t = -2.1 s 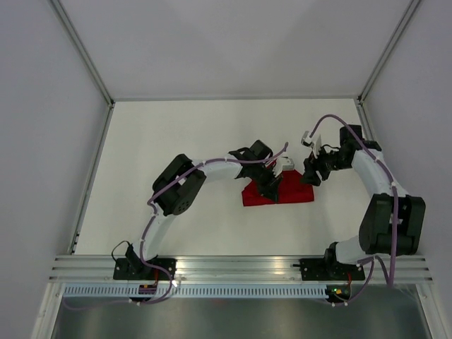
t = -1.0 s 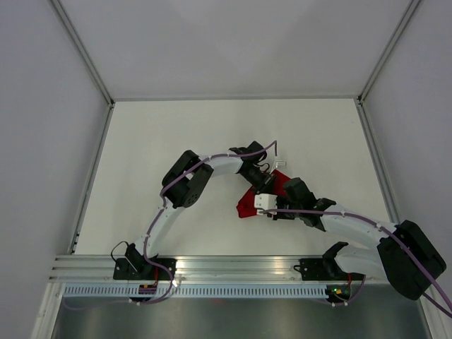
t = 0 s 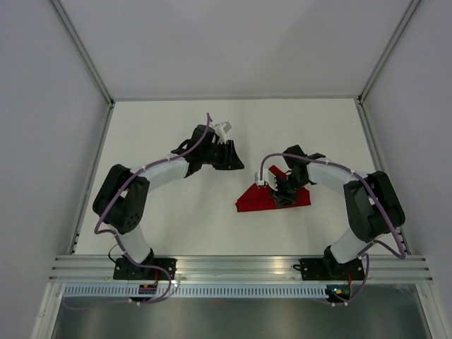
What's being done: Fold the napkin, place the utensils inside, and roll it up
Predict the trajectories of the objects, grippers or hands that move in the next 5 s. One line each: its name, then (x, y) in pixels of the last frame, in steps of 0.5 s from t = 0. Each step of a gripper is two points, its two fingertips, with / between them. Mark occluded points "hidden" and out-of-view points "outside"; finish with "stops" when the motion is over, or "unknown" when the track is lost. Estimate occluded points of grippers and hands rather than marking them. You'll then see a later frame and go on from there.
robot's left gripper: (238, 166)/(244, 167) (244, 175)/(253, 179) (265, 197)/(271, 207) (275, 204)/(279, 214) (279, 209)/(279, 210) (280, 207)/(280, 208) (277, 204)/(277, 205) (273, 203)/(273, 203) (271, 205)/(271, 205) (269, 205)/(270, 205) (262, 195)/(267, 195)
robot's right gripper: (276, 206)/(276, 203) (277, 206)/(277, 204) (280, 209)/(280, 208) (281, 209)/(280, 208) (282, 209)/(282, 208) (282, 203)/(281, 197) (290, 170)/(293, 161) (291, 194)/(295, 181) (275, 210)/(275, 194) (273, 204)/(273, 199) (271, 203)/(271, 199)

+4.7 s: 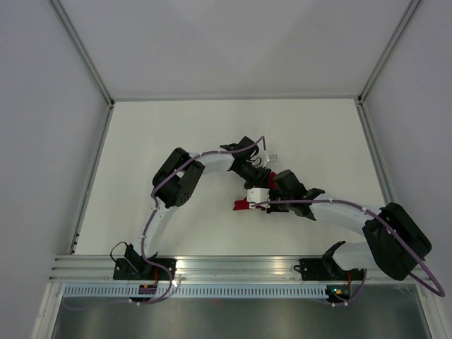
red cloth napkin: (272, 195) (271, 196) (271, 196) (275, 201) (278, 204) (279, 204) (279, 202) (279, 200) (277, 199) (275, 200) (273, 201)
robot's left gripper: (266, 202)/(270, 202) (251, 178)/(256, 179) (230, 171)/(237, 173) (257, 193)/(264, 202) (273, 209)/(277, 219) (273, 210)/(274, 213) (274, 209)/(275, 212) (274, 206)/(275, 209) (273, 203)/(274, 205) (272, 206)/(273, 207) (270, 209)/(271, 210)
robot's right gripper: (272, 203)/(272, 199) (271, 203)/(271, 198) (272, 201)/(271, 198) (274, 210)/(274, 208) (276, 212)/(276, 211) (276, 212)/(276, 211) (277, 206)/(276, 197) (290, 174)/(293, 160) (302, 198)/(307, 182) (284, 207)/(287, 187) (276, 210)/(277, 194)

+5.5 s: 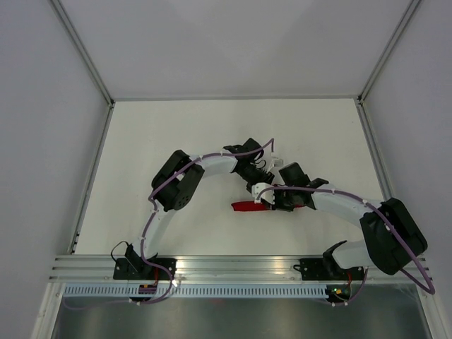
robot's left gripper: (266, 204)/(269, 206) (246, 174)/(251, 176) (244, 178)/(251, 184) (265, 198)/(270, 208) (270, 201)/(273, 211) (274, 204)/(275, 208) (275, 203)/(275, 206) (273, 198)/(273, 200) (272, 199)/(273, 201) (271, 205)/(271, 206) (270, 207)/(270, 207)
robot's right gripper: (275, 207)/(275, 203) (276, 206)/(275, 202) (276, 204)/(275, 201) (278, 207)/(277, 206) (278, 208)/(278, 207) (280, 210)/(280, 205) (283, 189)/(284, 177) (302, 179)/(307, 165) (287, 202)/(291, 183) (280, 206)/(281, 189) (278, 208)/(278, 197)

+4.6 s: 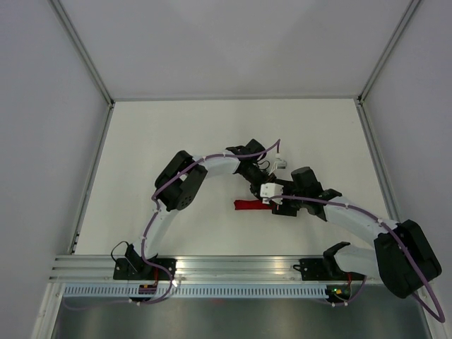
red cloth napkin: (271, 203) (270, 203) (268, 201) (265, 197) (259, 188) (254, 183) (251, 180) (247, 173) (245, 171) stops
robot's left gripper: (271, 206)/(271, 207) (269, 206)/(270, 207) (264, 193)/(267, 197) (244, 161)/(250, 163) (229, 173)/(237, 173) (236, 178)/(244, 176) (239, 171)/(247, 168) (239, 162)/(246, 160) (238, 158)/(245, 156) stops
robot's right gripper: (280, 207)/(281, 190) (278, 207)/(278, 200) (276, 206)/(276, 202) (271, 201)/(272, 198) (263, 194)/(265, 191) (253, 187)/(255, 186) (248, 184)/(251, 182) (243, 180)/(247, 178) (241, 179)/(246, 177) (243, 177)/(248, 174) (246, 173)/(251, 171)

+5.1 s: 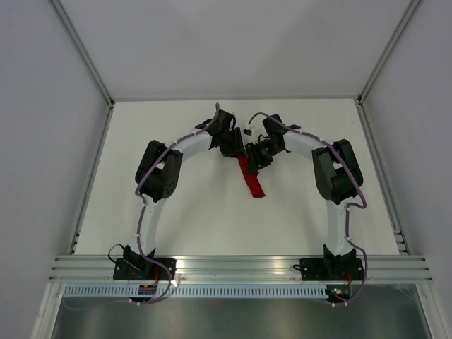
red cloth napkin: (249, 169) (251, 168) (251, 167) (248, 166) (246, 164) (246, 164) (246, 163) (246, 162) (246, 162) (244, 160) (243, 159)
robot's right gripper: (248, 173)/(251, 171) (252, 171)/(254, 171) (250, 171)/(253, 172) (248, 170)/(250, 172) (246, 168)/(248, 170) (245, 166)/(249, 169) (248, 164)/(253, 166) (253, 161)/(258, 161) (252, 164)/(256, 163) (250, 167)/(253, 166) (247, 169)/(251, 168)

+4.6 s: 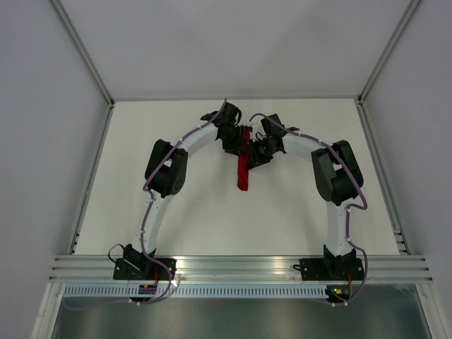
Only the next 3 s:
robot's left gripper: (239, 155)/(245, 154) (239, 154)/(246, 154) (238, 154)/(246, 154) (238, 139)/(246, 138) (211, 141)/(220, 140) (198, 144)/(208, 145) (198, 145)/(208, 145)
robot's right gripper: (248, 168)/(251, 167) (248, 169)/(251, 167) (253, 168)/(256, 166) (258, 162)/(263, 161) (279, 129)/(287, 126) (294, 132)/(304, 128) (296, 130)/(306, 126)

